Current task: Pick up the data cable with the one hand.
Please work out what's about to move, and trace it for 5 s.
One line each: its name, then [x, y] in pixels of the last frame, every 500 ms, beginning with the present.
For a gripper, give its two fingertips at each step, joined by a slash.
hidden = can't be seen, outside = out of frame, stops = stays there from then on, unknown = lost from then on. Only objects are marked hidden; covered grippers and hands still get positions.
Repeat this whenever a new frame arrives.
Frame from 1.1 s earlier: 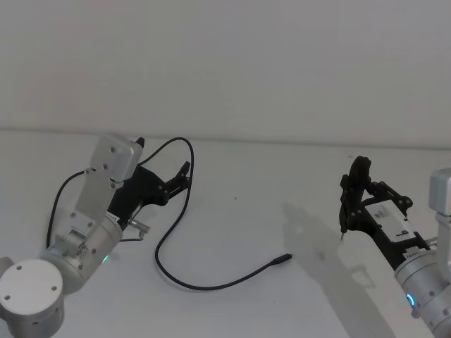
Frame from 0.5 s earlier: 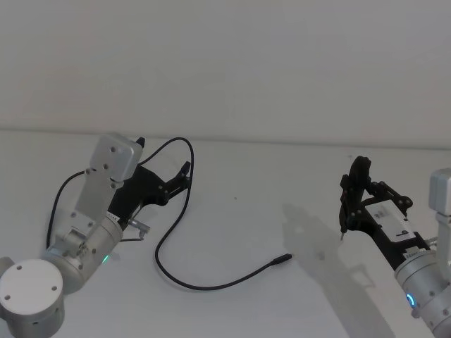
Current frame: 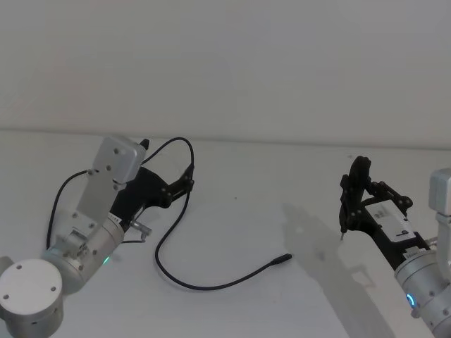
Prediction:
left gripper: [147, 140]/[192, 165] [172, 151]/[212, 185] [202, 177]/[233, 220] [228, 214]/[247, 265] [233, 229]/[250, 278] [235, 235]/[254, 284] [234, 238]/[253, 285] [233, 240]/[252, 287] [233, 244]/[251, 286] [236, 253]/[246, 277] [237, 262]/[240, 267]

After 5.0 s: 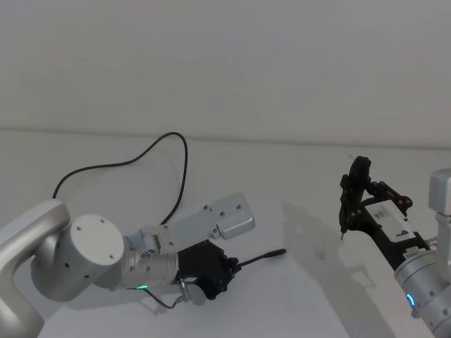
black data cable: [166, 208] [166, 208] [167, 208] [168, 202] [169, 197] stops
black electric screwdriver: [353, 193] [353, 193] [351, 178] [346, 167] [341, 157] [336, 152] [337, 146] [335, 138] [334, 132] [336, 133] [336, 135]
left gripper: [237, 262]/[240, 267] [237, 262]/[240, 267] [239, 256]/[242, 263] [240, 233]/[243, 240] [240, 213]/[244, 220] [240, 206]/[245, 214] stops
right gripper: [345, 177]/[366, 180] [345, 177]/[366, 180] [343, 161]/[364, 165] [340, 149]/[360, 155] [336, 138]/[355, 145] [331, 132]/[350, 139] [331, 127]/[350, 134] [330, 119]/[350, 127] [330, 113]/[349, 121] [332, 113]/[351, 123] [333, 115]/[352, 125]

